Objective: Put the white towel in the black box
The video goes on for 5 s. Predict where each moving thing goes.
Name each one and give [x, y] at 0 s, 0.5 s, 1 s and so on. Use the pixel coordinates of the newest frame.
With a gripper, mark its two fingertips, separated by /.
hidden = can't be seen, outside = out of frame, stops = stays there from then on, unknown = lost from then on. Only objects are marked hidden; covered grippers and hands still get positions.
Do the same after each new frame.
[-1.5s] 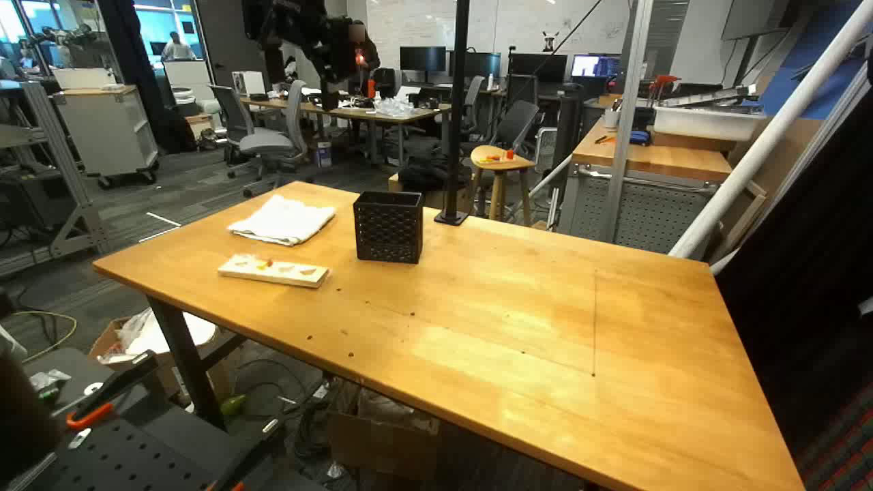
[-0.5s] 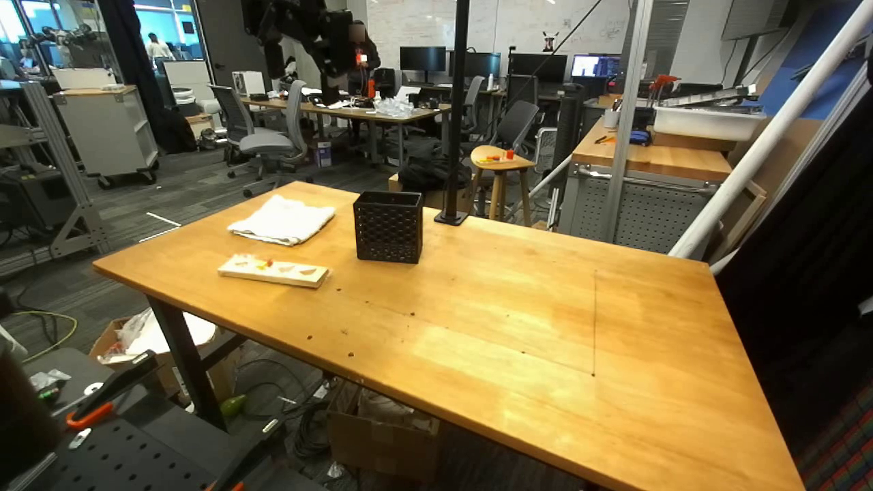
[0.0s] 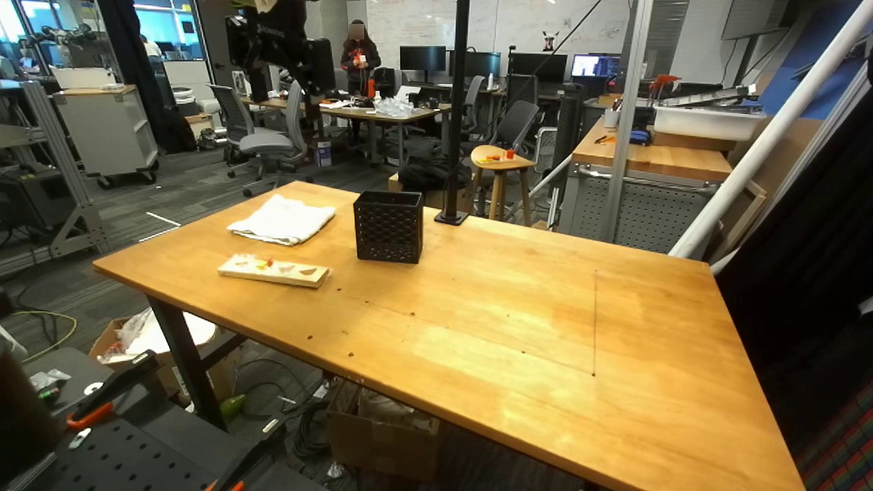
white towel: [282, 220] [282, 220] [282, 220] [282, 220] [282, 220] [282, 220] [283, 221] [290, 221] [298, 219] [314, 197] [336, 169]
gripper: [313, 120]/[264, 104] [309, 127]/[266, 120] [314, 145]/[275, 143] [311, 170]/[275, 169] [308, 193]/[273, 192] [305, 210]/[270, 210] [317, 225]/[283, 225] [314, 226]/[296, 226] [313, 223]/[307, 223] [319, 196]/[313, 196] [341, 160]/[335, 160]

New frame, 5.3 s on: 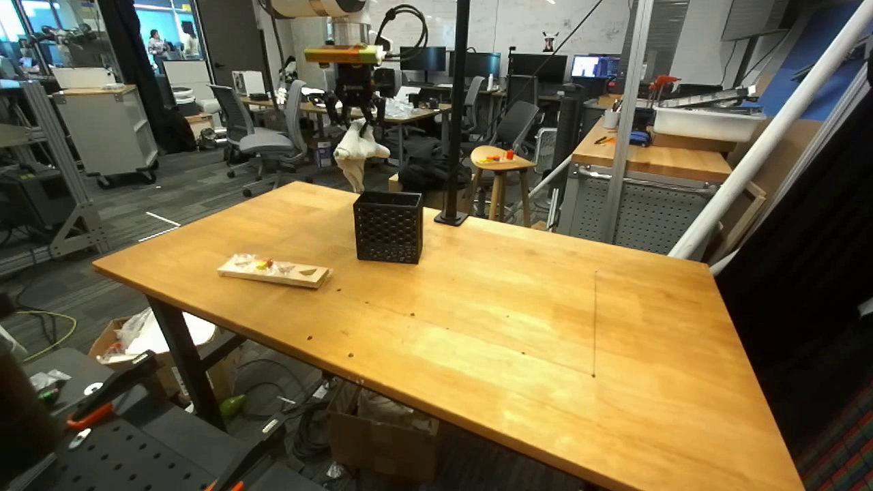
white towel: [357, 153] [388, 160] [391, 172] [392, 184] [392, 195] [389, 205] [389, 210] [390, 211] [395, 204] stops
gripper: [363, 143]/[357, 143] [394, 148]/[387, 148] [412, 166]/[405, 166] [399, 180]/[392, 179] [394, 196]/[387, 195] [393, 210]/[386, 209] [385, 223]/[378, 221] [380, 228]/[374, 226] [396, 211]/[382, 206] [416, 188]/[379, 181] [420, 181]/[398, 178]

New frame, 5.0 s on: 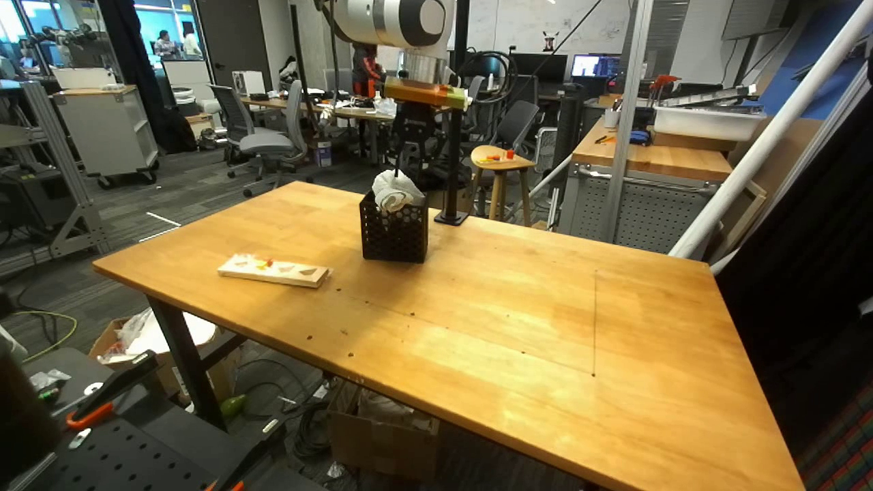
gripper: [420, 181]/[398, 178] [405, 183]/[402, 182] [402, 196]/[396, 195] [400, 209]/[394, 207] [392, 225]/[387, 223] [393, 222]/[388, 221] [407, 187]/[402, 185] [404, 173]/[398, 172] [396, 166]/[390, 166] stops

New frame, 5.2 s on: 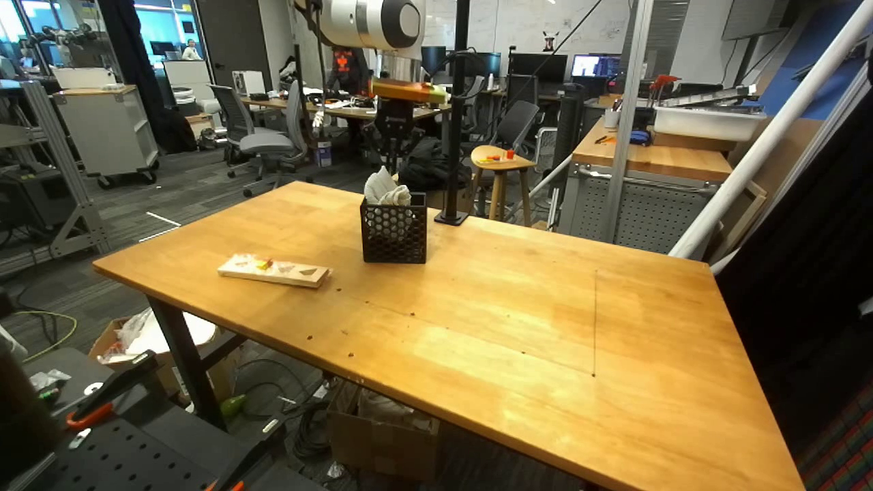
white towel: [387, 205] [387, 206] [387, 208] [387, 210] [387, 217] stops
gripper: [394, 175]/[389, 175] [390, 189]/[384, 188] [393, 192]/[387, 191] [392, 198]/[386, 197] [393, 219]/[387, 218] [393, 231]/[388, 230] [394, 228]/[388, 227] [393, 195]/[387, 194] [384, 164]/[378, 164] [375, 159]/[370, 159] [375, 175]/[370, 175]

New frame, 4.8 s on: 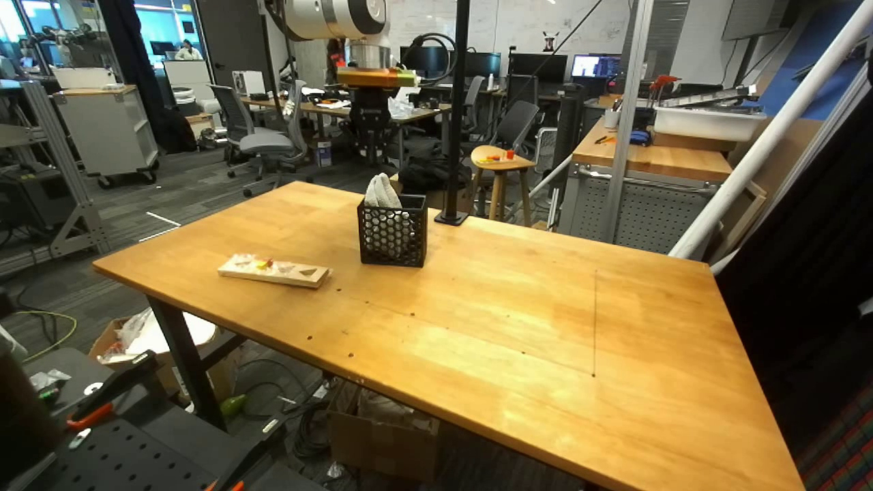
white towel: [385, 217] [385, 217] [386, 218] [386, 219] [387, 221] [387, 225] [387, 229] [386, 232] stops
gripper: [376, 168]/[371, 168] [374, 185]/[368, 185] [380, 192]/[374, 192] [381, 191]/[375, 191] [384, 198]/[378, 198] [393, 204]/[387, 204] [392, 212]/[386, 211] [390, 223]/[384, 221] [387, 230]/[382, 229] [378, 240]/[372, 238] [379, 238]/[374, 235]

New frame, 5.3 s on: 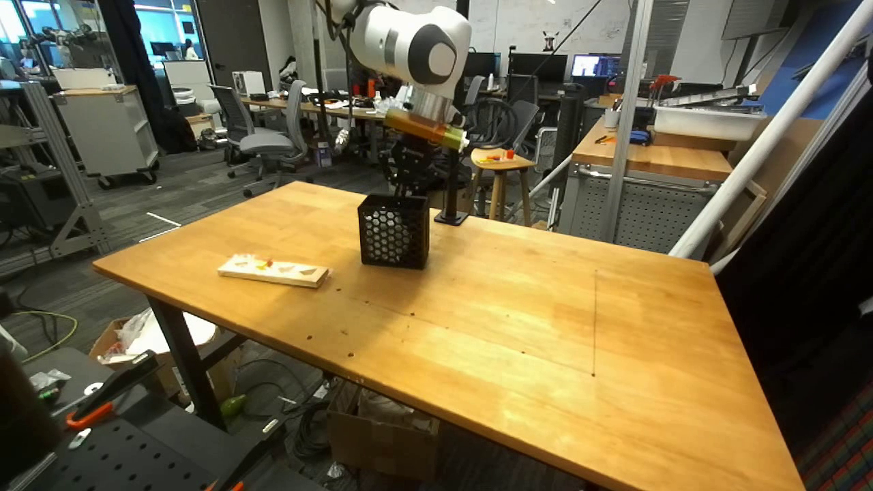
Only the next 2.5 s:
gripper: [401, 208]/[395, 207] [419, 148]/[412, 147] [419, 120]/[403, 120] stops

